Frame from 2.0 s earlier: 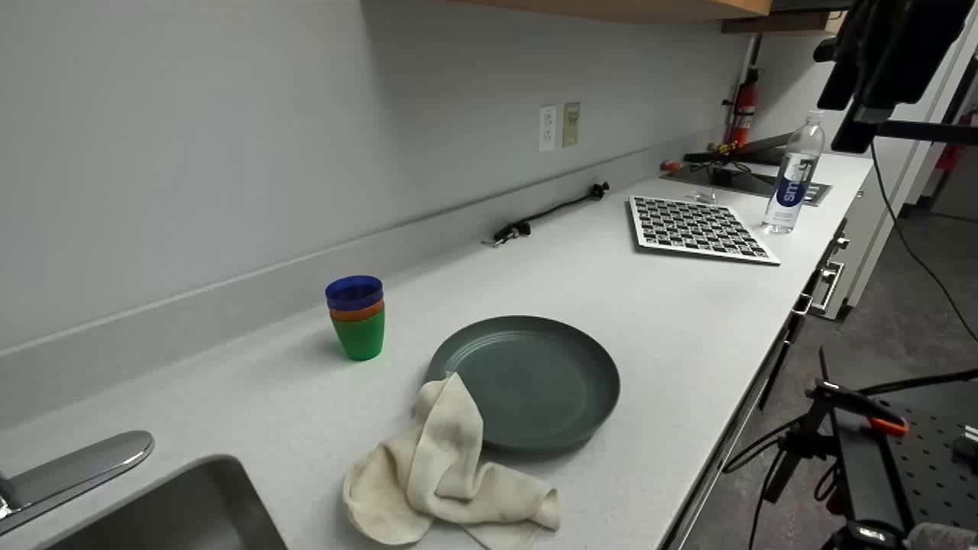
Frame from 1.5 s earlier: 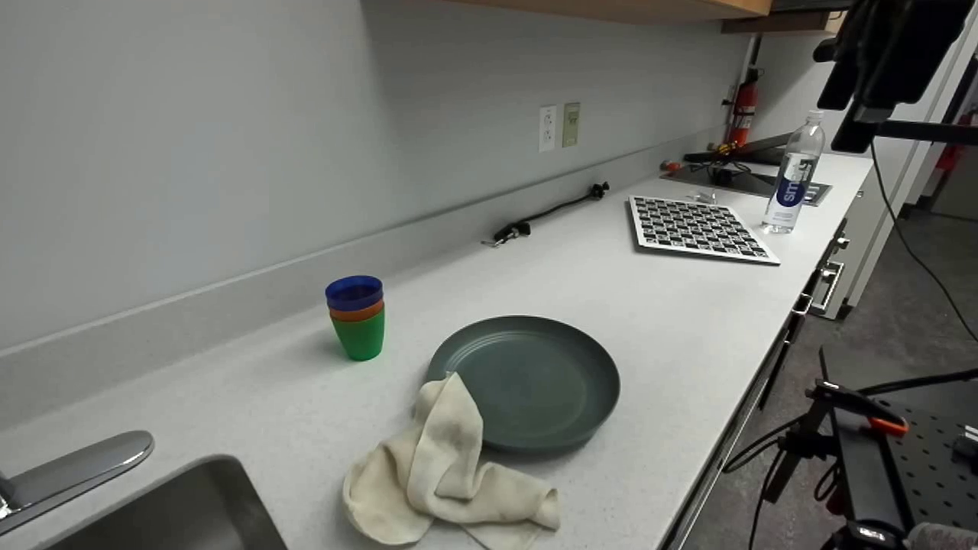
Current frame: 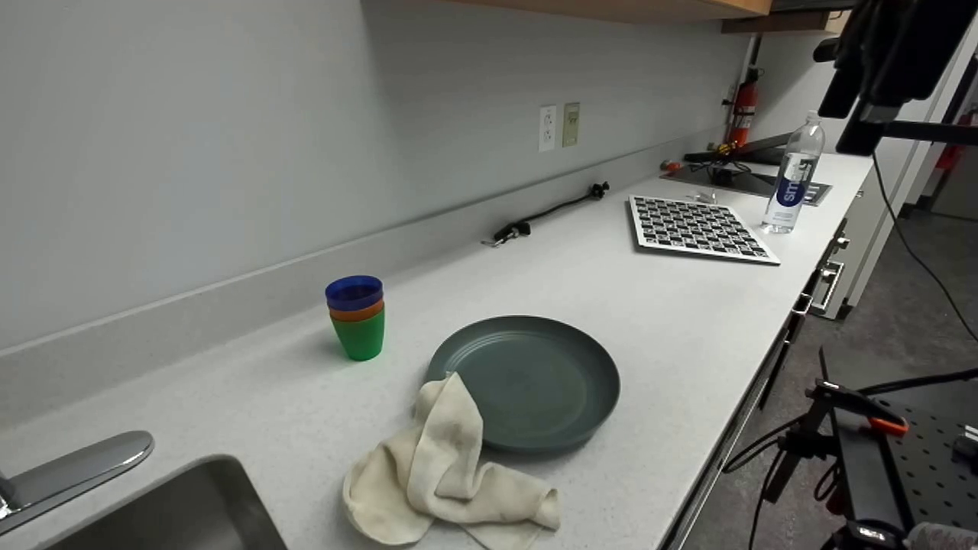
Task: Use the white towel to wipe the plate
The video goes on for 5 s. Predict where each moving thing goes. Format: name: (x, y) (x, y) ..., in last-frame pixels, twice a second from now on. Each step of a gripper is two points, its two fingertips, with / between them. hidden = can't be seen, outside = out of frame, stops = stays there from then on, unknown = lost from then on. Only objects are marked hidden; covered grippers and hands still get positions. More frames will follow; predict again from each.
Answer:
gripper: (832, 114)/(850, 148) (701, 110)/(699, 125) (554, 139)/(534, 139) (518, 161)/(493, 161) (519, 162)/(494, 162) (511, 226)/(487, 239) (479, 309)/(456, 342) (455, 366)/(434, 414) (455, 392)/(436, 445) (439, 400)/(416, 455) (422, 459)/(404, 529)

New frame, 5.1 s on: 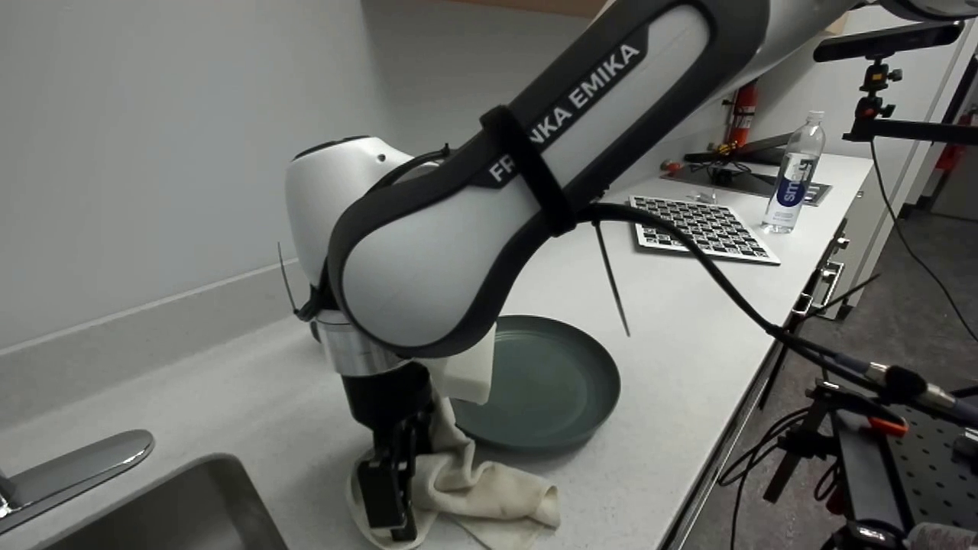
white towel: (443, 477) (438, 477) (442, 478) (471, 449) (511, 400) (525, 356) (525, 384) (514, 413) (513, 390) (516, 386) (509, 398)
dark green plate: (523, 383) (523, 383) (523, 383) (523, 383) (523, 383) (523, 383) (523, 383) (523, 383) (523, 383) (523, 391) (523, 409)
gripper: (424, 462)/(407, 531) (410, 477)/(402, 508) (395, 474)/(392, 482) (425, 419)/(421, 426) (490, 351)/(486, 356) (513, 302)/(508, 305) (514, 368)/(508, 372) (493, 408)/(487, 412) (497, 369)/(492, 371) (515, 362)/(510, 365) (521, 420)/(515, 424)

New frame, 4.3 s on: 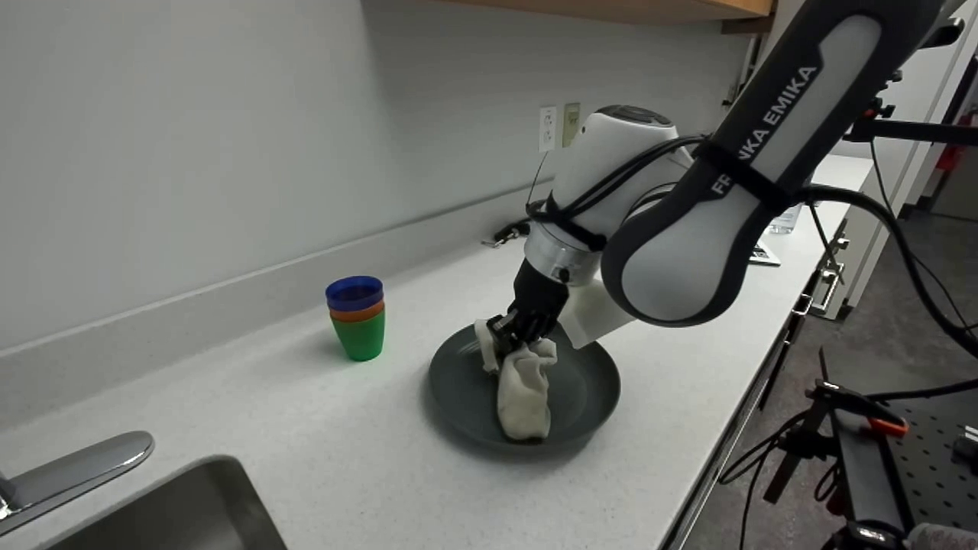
white towel: (520, 380) (513, 392) (506, 404) (496, 406) (502, 420) (531, 433) (545, 419) (527, 418) (504, 444) (544, 432) (530, 400)
dark green plate: (523, 383) (523, 401) (524, 418) (524, 429) (525, 429) (541, 429) (557, 427) (553, 425) (542, 426) stops
gripper: (508, 358)/(503, 360) (521, 388)/(515, 392) (510, 412)/(505, 417) (473, 381)/(468, 385) (474, 401)/(468, 405) (520, 414)/(514, 419) (544, 389)/(538, 394) (491, 381)/(485, 385) (475, 436)/(469, 441) (531, 411)/(525, 416) (522, 368)/(516, 372)

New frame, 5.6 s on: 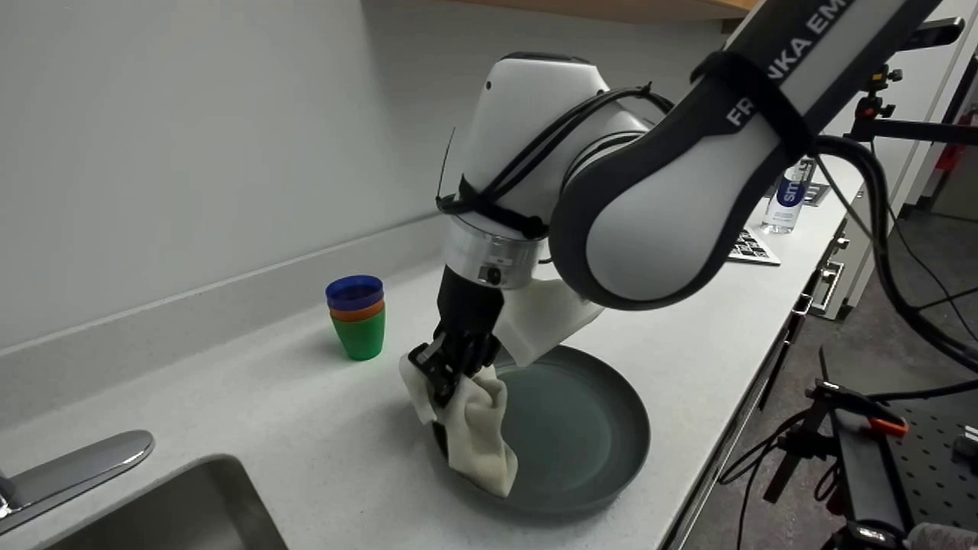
white towel: (465, 423) (489, 431) (530, 405) (522, 405) (514, 406) stops
gripper: (449, 397)/(443, 401) (480, 412)/(474, 417) (524, 377)/(518, 380) (523, 357)/(503, 368) (528, 347)/(484, 384) (557, 354)/(524, 406) (573, 340)/(543, 390) (576, 336)/(543, 384) (577, 340)/(544, 388) (574, 359)/(541, 411) (536, 376)/(496, 426)

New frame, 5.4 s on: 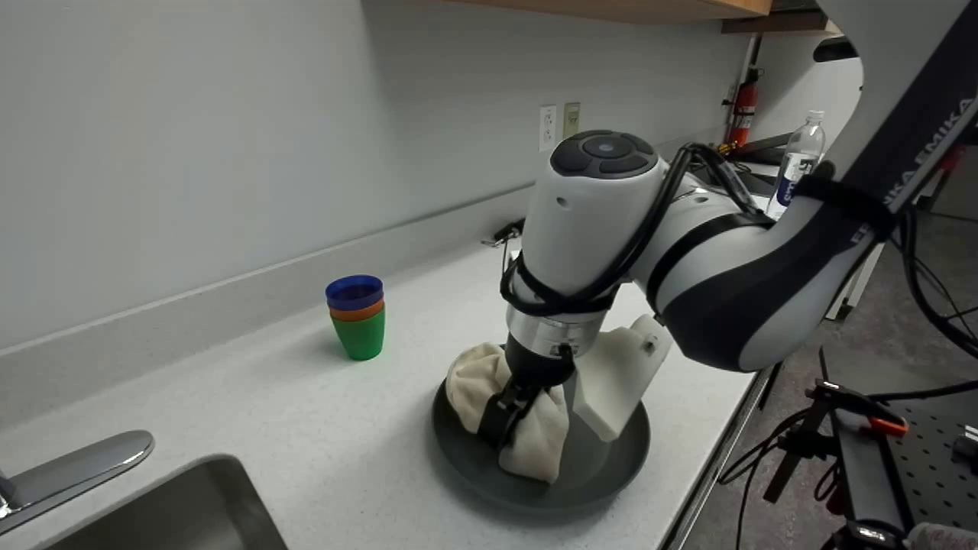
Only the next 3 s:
white towel: (509, 408) (486, 411) (447, 414) (403, 465) (394, 528) (404, 528) (415, 527)
gripper: (537, 396)/(500, 442) (514, 410)/(495, 435) (457, 409)/(449, 418) (406, 471)/(396, 484) outside (487, 453)/(444, 531) (503, 368)/(465, 425)

